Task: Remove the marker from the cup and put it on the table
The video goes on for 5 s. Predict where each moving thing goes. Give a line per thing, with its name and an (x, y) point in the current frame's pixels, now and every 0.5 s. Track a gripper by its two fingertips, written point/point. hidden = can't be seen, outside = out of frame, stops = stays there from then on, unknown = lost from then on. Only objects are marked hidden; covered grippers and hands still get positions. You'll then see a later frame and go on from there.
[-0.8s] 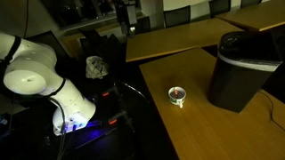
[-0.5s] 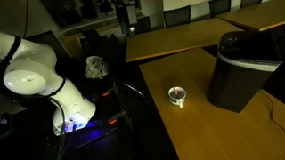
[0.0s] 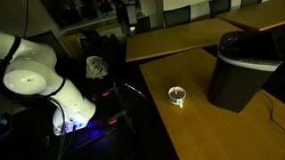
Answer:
red marker: (176, 94) (176, 94) (176, 94) (176, 94) (176, 94) (176, 94) (176, 94) (176, 94) (176, 94) (176, 95) (182, 99)
gripper: (133, 37)/(126, 34) (143, 51)/(139, 44) (160, 74)/(162, 64) (168, 85)/(174, 77) (169, 85)/(175, 77) (166, 87)/(175, 80) (173, 92)/(183, 87) (175, 95)/(185, 91) (172, 95)/(182, 91) (171, 96)/(177, 94) (176, 93)/(178, 92)

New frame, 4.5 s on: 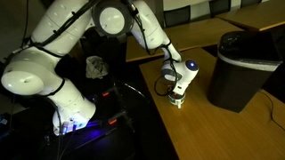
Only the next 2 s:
red marker: (175, 95) (182, 99) (188, 102) (194, 107) (196, 120)
gripper: (171, 96)/(178, 93) (175, 93)/(178, 92) (180, 86)/(182, 85) (191, 102)/(194, 102) (194, 115)/(197, 115)

